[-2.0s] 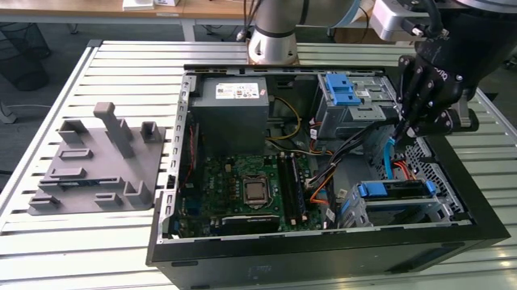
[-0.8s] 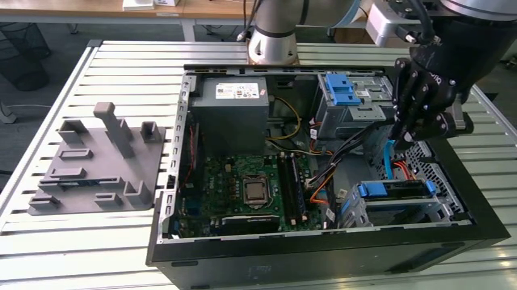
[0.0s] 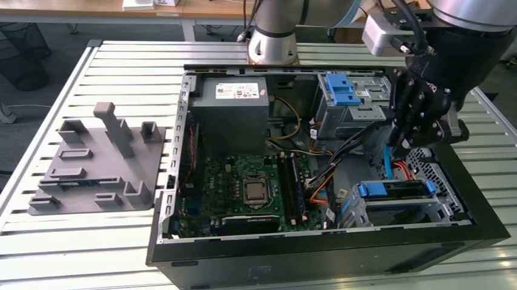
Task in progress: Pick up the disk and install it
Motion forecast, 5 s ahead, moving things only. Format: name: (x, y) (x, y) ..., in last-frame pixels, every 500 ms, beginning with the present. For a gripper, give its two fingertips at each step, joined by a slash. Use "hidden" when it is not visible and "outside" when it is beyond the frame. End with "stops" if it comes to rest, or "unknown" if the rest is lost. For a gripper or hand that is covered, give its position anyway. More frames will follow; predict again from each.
black robot gripper: (392, 155)/(396, 157) (391, 158)/(395, 159) (391, 159)/(395, 161) (391, 162)/(395, 163) (393, 168)/(397, 169) (393, 171)/(397, 173) (393, 175)/(397, 177) (394, 178)/(398, 180) (394, 181)/(398, 183) stops

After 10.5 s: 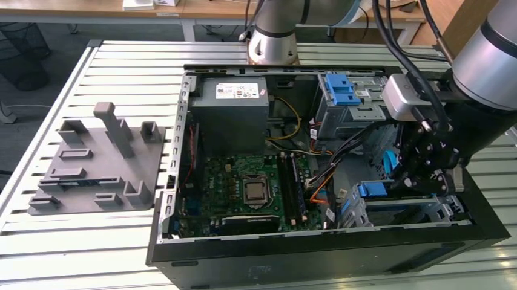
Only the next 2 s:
black robot gripper: (390, 189)/(397, 191) (391, 187)/(399, 189) (393, 185)/(401, 186) (394, 182)/(403, 184) (395, 180)/(404, 182)

